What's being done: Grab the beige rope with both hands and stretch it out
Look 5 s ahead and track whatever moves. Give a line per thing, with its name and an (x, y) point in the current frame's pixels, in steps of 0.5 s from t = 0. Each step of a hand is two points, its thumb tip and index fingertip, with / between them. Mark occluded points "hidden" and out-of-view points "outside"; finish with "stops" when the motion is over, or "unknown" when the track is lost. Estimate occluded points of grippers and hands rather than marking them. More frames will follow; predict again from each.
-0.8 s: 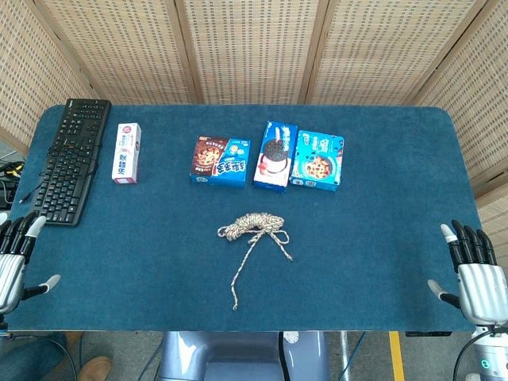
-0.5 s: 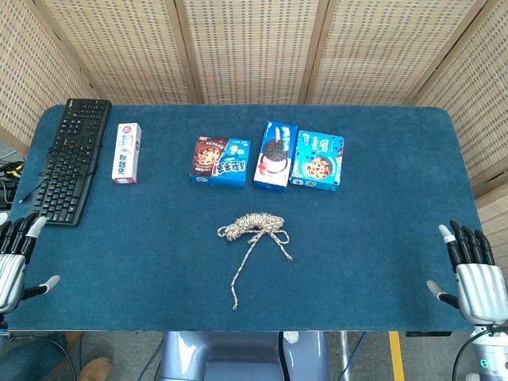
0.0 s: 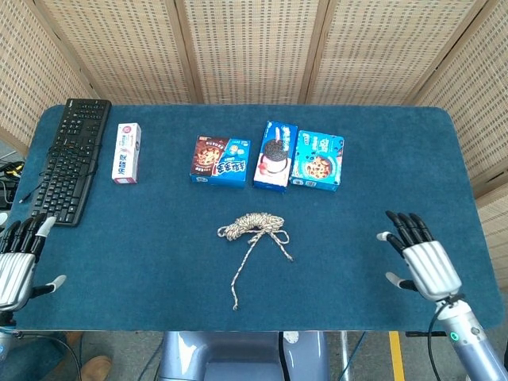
left robot hand: (64, 277)/(53, 218) (70, 277)/(62, 220) (73, 278)/(67, 221) (74, 278)/(68, 221) (74, 279)/(69, 221) (75, 279)/(70, 221) (83, 280)/(81, 223) (103, 282)/(109, 232) (156, 284)/(175, 259) (198, 280)/(218, 265) (225, 275)/(240, 268)
right robot hand: (387, 275)/(379, 237) (333, 256)/(319, 228) (305, 259)/(294, 239) (296, 263)/(287, 246) (292, 263)/(285, 250) (290, 260)/(285, 251) (289, 256)/(285, 249) (290, 253)/(285, 247) (292, 250)/(287, 244) (292, 247)/(287, 241) (293, 246)/(289, 240)

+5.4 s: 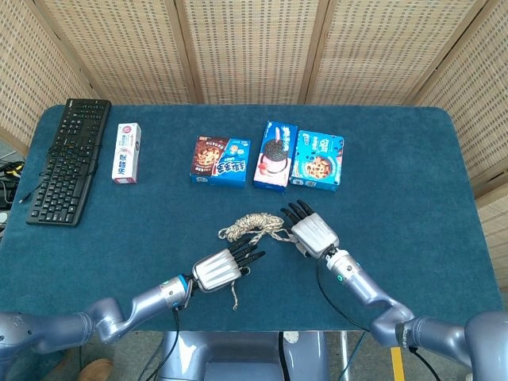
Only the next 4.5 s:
beige rope: (256, 233) (256, 233) (256, 233) (256, 233) (257, 233) (258, 233) (256, 232) (249, 233) stops
left robot hand: (237, 275)/(248, 271) (241, 275)/(251, 273) (243, 276)/(250, 275) (245, 276)/(250, 276) (246, 276)/(251, 276) (243, 272)/(247, 272) (213, 255)/(218, 254) (160, 236)/(165, 232) (130, 230)/(135, 226) (127, 231)/(131, 226)
right robot hand: (297, 244)/(293, 239) (297, 244)/(294, 240) (298, 245)/(294, 240) (299, 245)/(295, 240) (300, 245)/(296, 240) (302, 242)/(299, 237) (311, 237)/(307, 231) (330, 233)/(326, 227) (349, 233)/(345, 228) (355, 234)/(351, 229)

